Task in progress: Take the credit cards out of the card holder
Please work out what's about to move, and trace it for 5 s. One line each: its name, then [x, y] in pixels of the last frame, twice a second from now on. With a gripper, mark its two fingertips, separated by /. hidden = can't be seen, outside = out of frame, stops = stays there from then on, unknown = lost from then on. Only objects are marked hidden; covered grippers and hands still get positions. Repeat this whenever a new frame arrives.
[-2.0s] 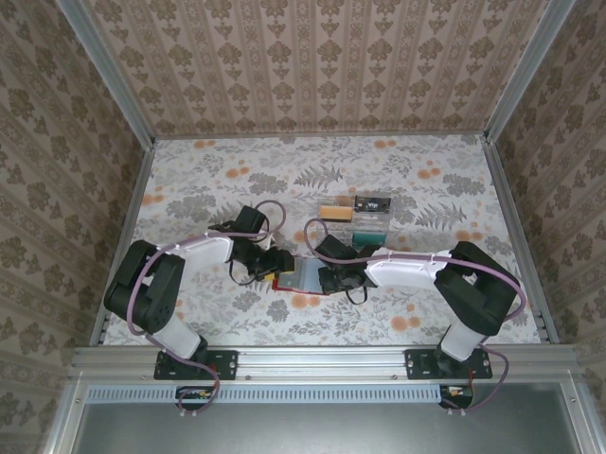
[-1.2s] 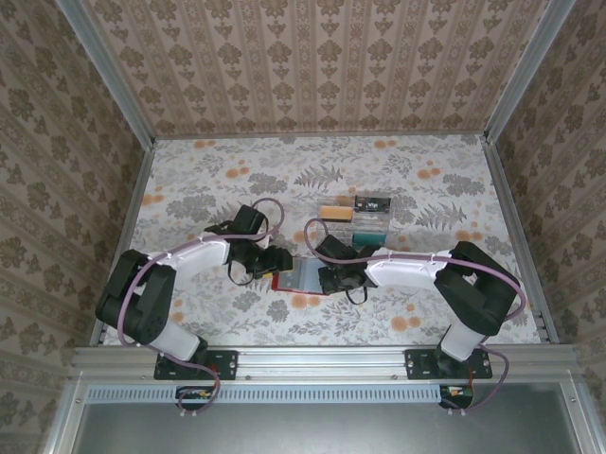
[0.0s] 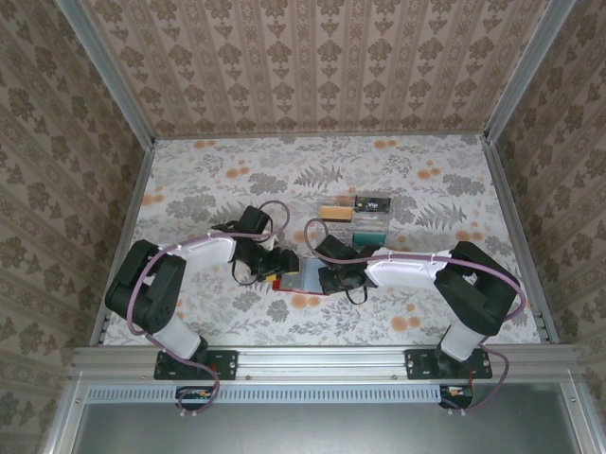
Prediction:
black VIP card: [290, 272] [290, 272] [291, 273] [299, 275] stops
robot's left gripper: [281, 277]/[298, 272] [290, 276]/[306, 271] [296, 273]/[311, 268] [314, 275]/[328, 272] [312, 268]/[325, 264] [288, 272]/[291, 271] [288, 277]/[290, 276] stops
robot's right gripper: [328, 283]/[330, 282] [328, 283]/[330, 282] [329, 282]/[331, 282] [346, 279]/[349, 279] [347, 273]/[350, 273] [319, 270]/[322, 270] [310, 274]/[313, 275] [309, 276]/[312, 277] [312, 275]/[312, 275] [315, 272]/[318, 273] [310, 273]/[314, 275]

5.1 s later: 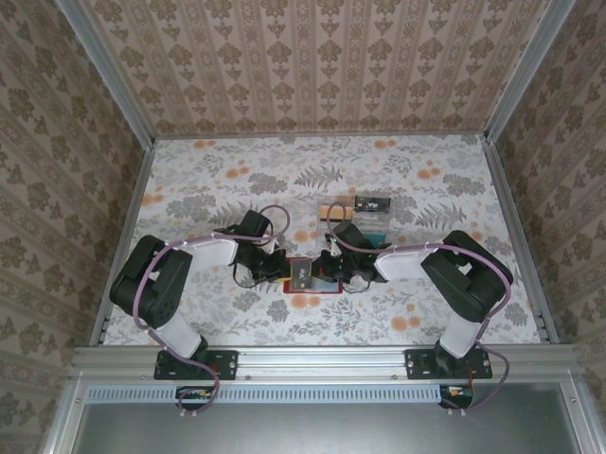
black VIP card: [302, 274] [313, 274] [332, 265] [340, 235] [352, 220] hidden hidden hidden hidden hidden hidden
robot's left gripper: [289, 278]/[289, 278] [289, 278]/[289, 278] [288, 276]/[288, 276] [271, 241]/[295, 231] [237, 225]/[261, 213] [223, 225]/[249, 214] [219, 225]/[247, 214] stops
robot's right gripper: [311, 274]/[311, 274] [324, 272]/[324, 272] [340, 267]/[340, 267] [345, 233]/[345, 233] [362, 217]/[363, 217] [366, 209]/[366, 209] [376, 207]/[376, 207] stops

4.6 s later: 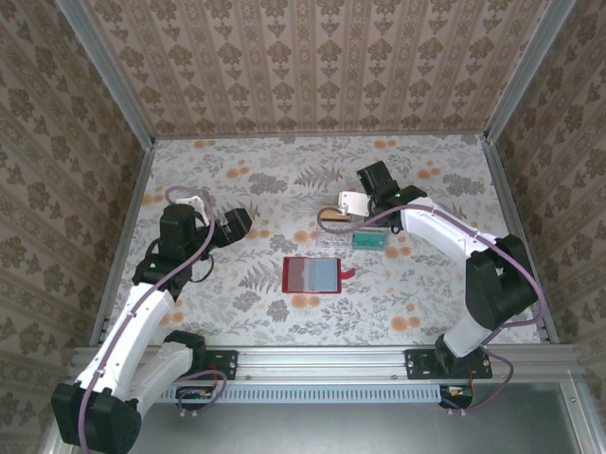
robot's left gripper: [218, 225]/[245, 215] [218, 226]/[245, 216] [218, 228]/[245, 217] [218, 228]/[245, 217] [219, 227]/[245, 217] [216, 229]/[243, 218] [191, 231]/[225, 223] [177, 228]/[211, 225] [170, 216]/[203, 211] [184, 215]/[216, 215] [183, 214]/[216, 214]
robot's right gripper: [372, 206]/[372, 205] [371, 209]/[372, 203] [370, 206]/[372, 195] [370, 198]/[373, 185] [369, 200]/[373, 186] [371, 194]/[381, 175] [379, 216]/[413, 198] [409, 225]/[446, 225] [413, 215]/[447, 218] [409, 205]/[442, 207] [406, 209]/[439, 210]

